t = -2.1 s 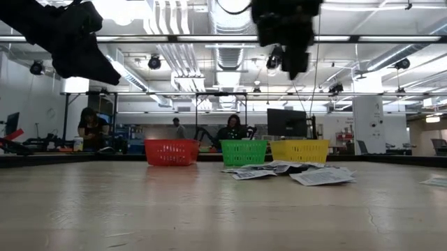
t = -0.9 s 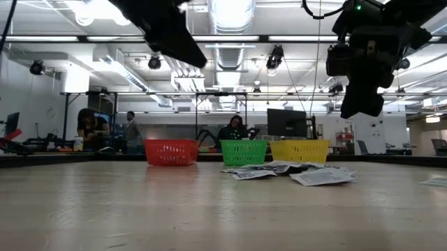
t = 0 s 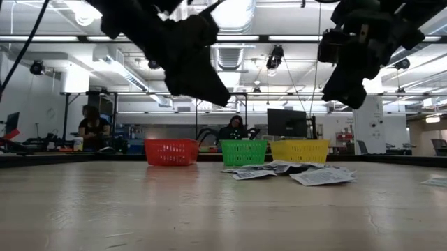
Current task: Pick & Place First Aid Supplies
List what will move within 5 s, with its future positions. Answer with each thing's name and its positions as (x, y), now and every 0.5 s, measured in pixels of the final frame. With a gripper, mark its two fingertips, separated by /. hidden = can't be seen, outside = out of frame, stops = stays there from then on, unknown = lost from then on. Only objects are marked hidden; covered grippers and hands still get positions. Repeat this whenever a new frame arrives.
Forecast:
white packet with dark blue print: (312, 166) (312, 166) (312, 166) (312, 166) (312, 163) (311, 157) stops
robot's left gripper: (223, 106)/(226, 102) (174, 87)/(176, 81) (150, 85)/(151, 78) stops
robot's right gripper: (325, 93)/(324, 98) (346, 105)/(340, 113) (330, 131)/(324, 140) (336, 154)/(331, 161) (333, 167)/(332, 171) (336, 169)/(336, 172) (337, 164)/(337, 165) (337, 165)/(337, 165) (340, 162)/(339, 166) (346, 176)/(345, 179) (347, 178)/(346, 180)

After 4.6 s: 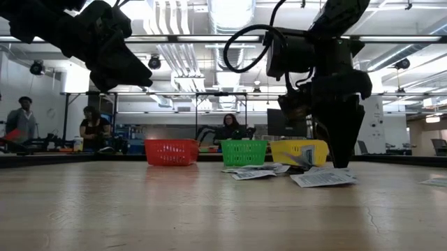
white packet with dark blue print: (314, 157) (314, 157) (315, 157) (315, 157) (316, 157) (316, 157) (314, 157) (315, 157) (316, 157) (318, 157) (316, 141)
small printed sachet: (332, 169) (333, 170) (335, 170) (338, 171) (337, 170) (333, 169) (333, 169) (334, 169) (335, 170) (337, 170) (335, 152)
robot's right gripper: (347, 176)/(345, 179) (347, 178)/(347, 180) (348, 158)/(347, 164) (359, 173)/(357, 178) (349, 166)/(348, 171) (339, 162)/(340, 167) (342, 172)/(343, 175) (343, 170)/(343, 174) (345, 172)/(345, 174) (346, 173)/(346, 173) (346, 162)/(346, 162)

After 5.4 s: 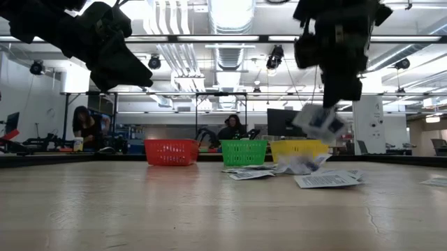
white packet with dark blue print: (313, 120) (321, 141) (330, 162) (332, 161) (334, 159) (341, 173) stops
small printed sachet: (332, 128) (343, 147) (354, 165) (355, 165) (357, 164) (359, 174) stops
robot's right gripper: (327, 106)/(327, 106) (325, 104)/(325, 104) (348, 156)/(348, 156) (344, 154)/(344, 154) (344, 150)/(344, 150) (354, 150)/(354, 151) (359, 156)/(359, 160) (343, 160)/(345, 164) (345, 170)/(347, 172) (343, 169)/(346, 171) (343, 170)/(344, 171)

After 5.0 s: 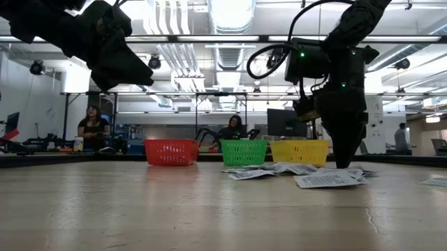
robot's right gripper: (343, 170)/(344, 171) (344, 171)/(344, 171) (351, 167)/(351, 167) (339, 141)/(340, 141) (346, 148)/(348, 153) (345, 151)/(349, 158) (349, 175)/(355, 178) (352, 179)/(356, 179) (357, 180)/(361, 176) (372, 179)/(377, 174) (371, 180)/(373, 177)

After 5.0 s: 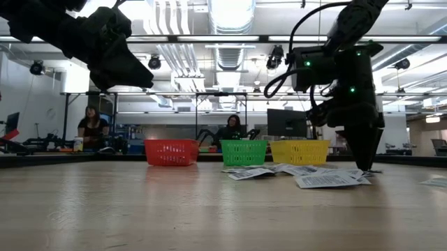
small printed sachet: (365, 171) (365, 169) (359, 151) (353, 134) (316, 75) (323, 19) (265, 59) (247, 91) (239, 120) (240, 144) (243, 156)
beige flat packet: (328, 167) (330, 166) (333, 166) (337, 167) stops
robot's right gripper: (371, 180)/(373, 177) (370, 179)/(372, 177) (373, 167)/(374, 167) (361, 135)/(361, 135) (309, 67)/(308, 67) outside (260, 61)/(260, 62) (249, 86)/(249, 86) (243, 122)/(243, 122) (240, 138)/(240, 138) (246, 145)/(247, 145)

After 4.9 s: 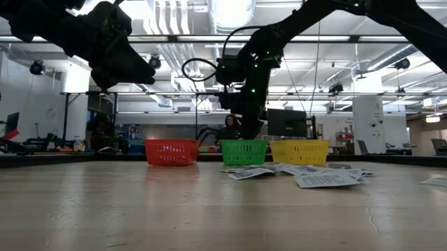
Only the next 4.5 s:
beige flat packet: (337, 167) (337, 167) (337, 167) (337, 167) (337, 167) (337, 167) (339, 166) (341, 155) (329, 82) hidden
robot's right gripper: (247, 146)/(247, 146) (256, 117)/(258, 117) (321, 88)/(323, 90) (332, 103)/(337, 110) (341, 124)/(345, 131) (339, 153)/(343, 155) (346, 169)/(348, 169) (347, 167)/(347, 167) (332, 70)/(332, 70) outside

